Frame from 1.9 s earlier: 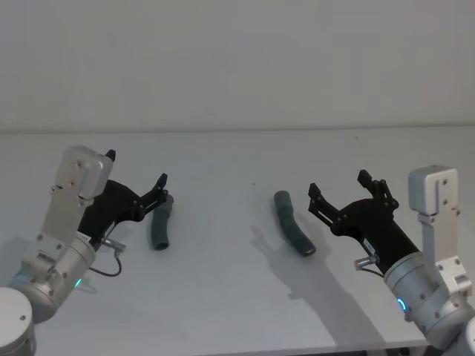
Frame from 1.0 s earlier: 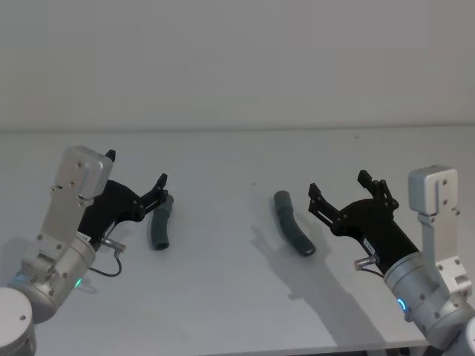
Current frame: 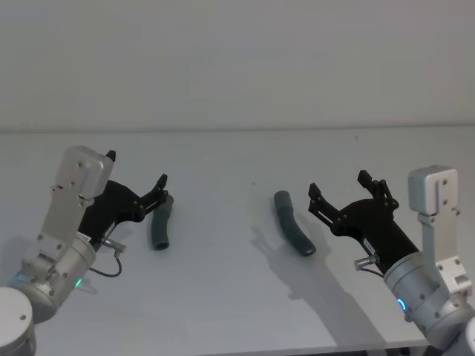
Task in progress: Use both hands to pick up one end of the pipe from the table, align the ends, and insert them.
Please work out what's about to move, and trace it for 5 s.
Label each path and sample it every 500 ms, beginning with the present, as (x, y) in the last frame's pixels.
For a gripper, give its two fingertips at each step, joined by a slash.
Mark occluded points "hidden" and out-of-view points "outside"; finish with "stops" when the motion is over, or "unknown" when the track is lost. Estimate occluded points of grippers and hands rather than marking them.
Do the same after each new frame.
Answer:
robot's left gripper: (115, 153)/(164, 177) (120, 165)/(167, 189) (124, 185)/(170, 205) (123, 200)/(170, 213) (124, 206)/(171, 215) (127, 206)/(173, 212) (134, 202)/(179, 208) (138, 205)/(182, 210) (141, 206)/(186, 212) (147, 208)/(185, 213) (158, 210)/(175, 212)

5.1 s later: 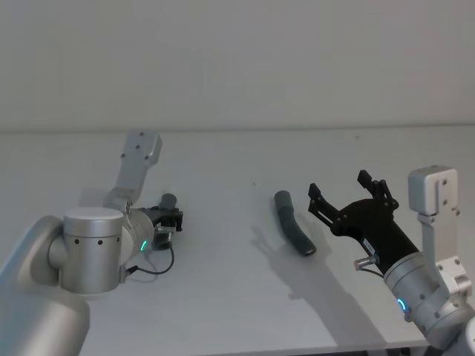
gray hose with white connector: (165, 220) (165, 220) (165, 220) (165, 220) (165, 220) (165, 220) (165, 220) (165, 220) (165, 220) (171, 215) (189, 188)
robot's left gripper: (159, 210)/(174, 212) (160, 210)/(175, 212) (160, 210)/(174, 212) (160, 210)/(174, 212) (160, 210)/(174, 212) (160, 210)/(174, 212) (160, 210)/(174, 212) (160, 210)/(174, 212) (159, 210)/(174, 212) (166, 204)/(181, 207) (187, 177)/(201, 183)
robot's right gripper: (312, 186)/(360, 172) (305, 190)/(352, 175) (291, 206)/(334, 189) (280, 219)/(320, 203) (279, 213)/(319, 198) (276, 215)/(316, 200) (272, 216)/(307, 202) (278, 213)/(297, 205) (282, 211)/(293, 207) (281, 212)/(292, 207) (278, 211)/(288, 205)

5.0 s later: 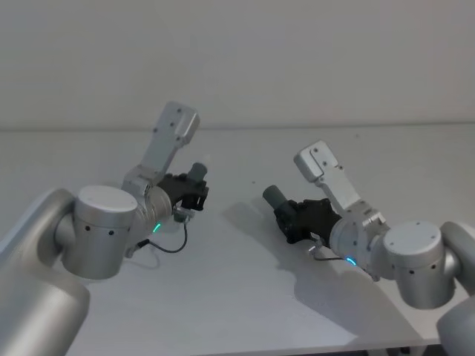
gray hose with white connector: (189, 188) (205, 179) (217, 191) (222, 208) (223, 214) (229, 214) (230, 221) (226, 221) (230, 219) (232, 221) (235, 222)
plain gray corrugated hose: (292, 217) (295, 214) (306, 212) (321, 210) (331, 213) (331, 218) (337, 213) (339, 214) (337, 216) (334, 216) (331, 215)
robot's left gripper: (187, 177)/(201, 183) (207, 165)/(220, 174) (222, 178)/(232, 191) (228, 202)/(234, 217) (228, 204)/(234, 220) (239, 203)/(244, 219) (237, 213)/(241, 230) (234, 212)/(238, 228) (239, 210)/(243, 227) (243, 214)/(246, 231) (246, 215)/(250, 232)
robot's right gripper: (278, 211)/(288, 205) (279, 212)/(286, 202) (290, 214)/(296, 202) (306, 213)/(309, 200) (310, 219)/(312, 206) (310, 227)/(310, 214) (316, 220)/(317, 207) (318, 223)/(319, 209) (316, 225)/(317, 211) (316, 222)/(317, 209) (312, 224)/(312, 210)

